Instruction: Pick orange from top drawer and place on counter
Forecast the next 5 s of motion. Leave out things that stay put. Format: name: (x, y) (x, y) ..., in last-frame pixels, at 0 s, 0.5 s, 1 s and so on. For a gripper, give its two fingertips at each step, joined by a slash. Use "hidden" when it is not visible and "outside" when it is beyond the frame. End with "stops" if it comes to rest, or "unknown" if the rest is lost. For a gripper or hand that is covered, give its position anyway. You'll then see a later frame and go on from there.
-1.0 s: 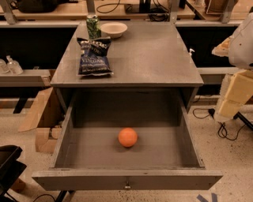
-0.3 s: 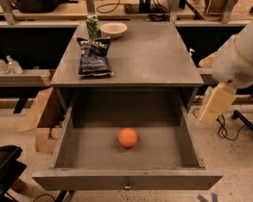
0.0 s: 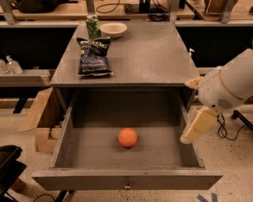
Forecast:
orange: (128, 137) (128, 137) (128, 137) (128, 137) (128, 137) (128, 137) (128, 137) (127, 137) (126, 138) (129, 124) (137, 97)
robot gripper: (185, 84)/(183, 141) (170, 97)/(164, 152) (161, 94)/(151, 147) (152, 99)/(142, 149) (144, 104)/(134, 150) (137, 109)/(128, 153) (133, 114)/(125, 156) (126, 122)/(120, 151) (122, 126)/(117, 148) (125, 114)/(121, 134) (132, 87)/(128, 107)

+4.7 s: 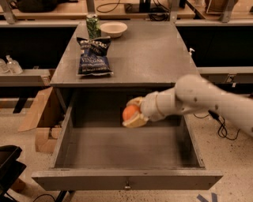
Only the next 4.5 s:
orange: (132, 114) (140, 89) (141, 65) (141, 40) (143, 28) (143, 28) (142, 39) (141, 47) stops
robot gripper: (127, 104)/(123, 124) (135, 78)/(130, 98) (135, 55)/(132, 73) (138, 29)/(131, 46) (140, 17)/(131, 32) (142, 18)/(132, 31) (141, 30)/(131, 41) (141, 38)/(130, 47) stops

